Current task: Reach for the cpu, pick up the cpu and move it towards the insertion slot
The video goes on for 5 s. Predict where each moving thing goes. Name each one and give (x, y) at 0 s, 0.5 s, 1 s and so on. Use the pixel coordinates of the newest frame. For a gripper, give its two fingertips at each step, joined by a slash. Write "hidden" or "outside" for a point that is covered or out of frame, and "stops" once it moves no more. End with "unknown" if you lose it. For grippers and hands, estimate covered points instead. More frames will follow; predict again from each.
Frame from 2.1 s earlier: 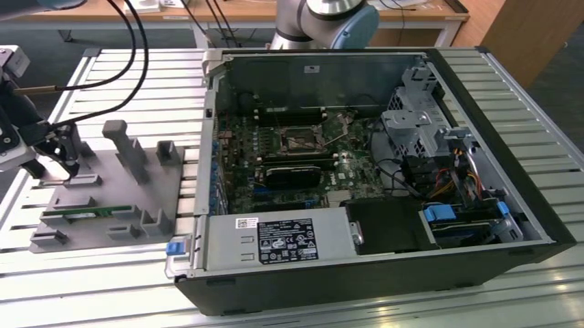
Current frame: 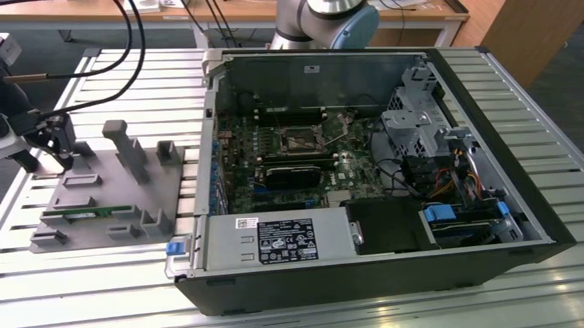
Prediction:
silver square CPU chip: (49, 167) (48, 165) (46, 163) (43, 161) (40, 158) (37, 154) (33, 150) (28, 145) (22, 139) (15, 133) hidden
gripper: (71, 163)/(40, 165) (69, 161)/(38, 163) (68, 159)/(36, 162) (66, 158)/(35, 160) (64, 155)/(32, 157) (60, 151)/(28, 153) (57, 147)/(24, 149) (53, 142)/(20, 144) (48, 137)/(14, 139) (43, 130)/(7, 132) (35, 122)/outside

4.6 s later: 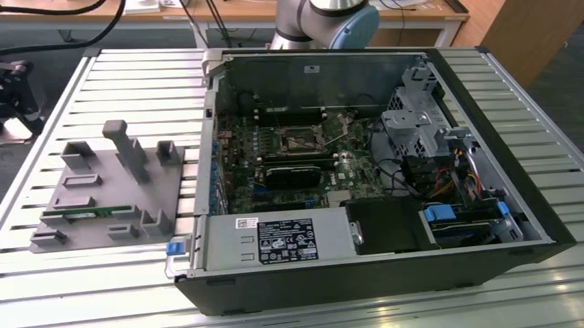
silver square CPU chip: (14, 131) hidden hidden hidden hidden hidden hidden hidden hidden hidden (0, 63)
gripper: (41, 129)/(6, 131) (34, 120)/outside (25, 109)/outside (15, 98)/outside (4, 84)/outside outside outside outside outside (2, 59)/outside (11, 59)/outside

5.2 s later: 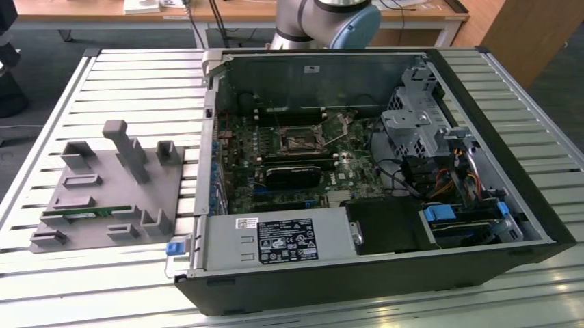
silver square CPU chip: (0, 63) (0, 62) (0, 61) (0, 62) (3, 63) (4, 63) (7, 63) (10, 63) (13, 63) (18, 63) (23, 63)
gripper: (13, 59)/outside (19, 59)/outside (24, 59)/outside (27, 59)/outside (30, 59)/outside (31, 59)/outside (33, 59)/outside (37, 59)/outside (41, 59)/outside (43, 59)/outside (49, 59)/(6, 60)

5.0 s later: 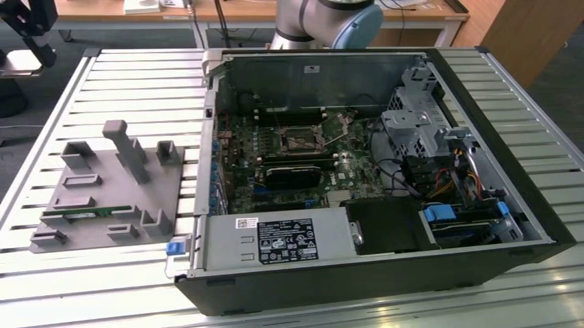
silver square CPU chip: (23, 63) (30, 63) (37, 63) (44, 63) (54, 63) (73, 62) (92, 61) (111, 60) (124, 54) (137, 50) (150, 48)
gripper: (49, 59)/(6, 60) (59, 59)/(16, 60) (64, 58)/(22, 60) (72, 58)/(29, 60) (80, 58)/(38, 60) (98, 58)/(57, 60) (118, 58)/(78, 59) (136, 56)/(97, 57) (148, 51)/(110, 52) (160, 47)/(123, 48) (173, 45)/(137, 45)

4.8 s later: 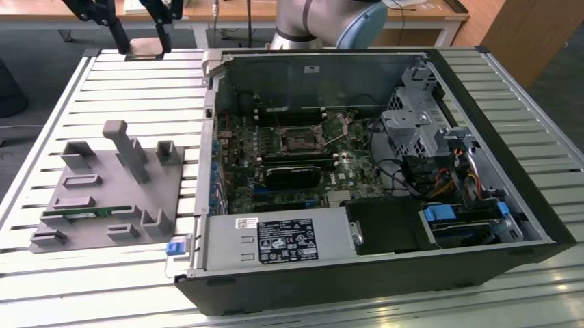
silver square CPU chip: (144, 48) (160, 47) (174, 46) (185, 46) (200, 46) (213, 46) (224, 46) (235, 47) (246, 47) (256, 48) (267, 49)
gripper: (168, 45)/(132, 46) (180, 44)/(145, 45) (193, 43)/(158, 44) (207, 43)/(173, 44) (221, 43)/(187, 44) (234, 43)/(200, 45) (243, 43)/(210, 45) (254, 43)/(221, 45) (265, 44)/(233, 45) (275, 44)/(243, 46) (285, 45)/(254, 47)

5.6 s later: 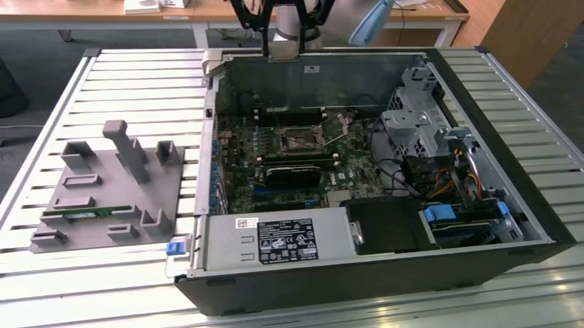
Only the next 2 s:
silver square CPU chip: (283, 50) (292, 51) (304, 51) (316, 52) (330, 52)
gripper: (298, 47)/(268, 49) (308, 48)/(279, 49) (319, 48)/(290, 50) (331, 48)/(302, 50) (343, 49)/(315, 50)

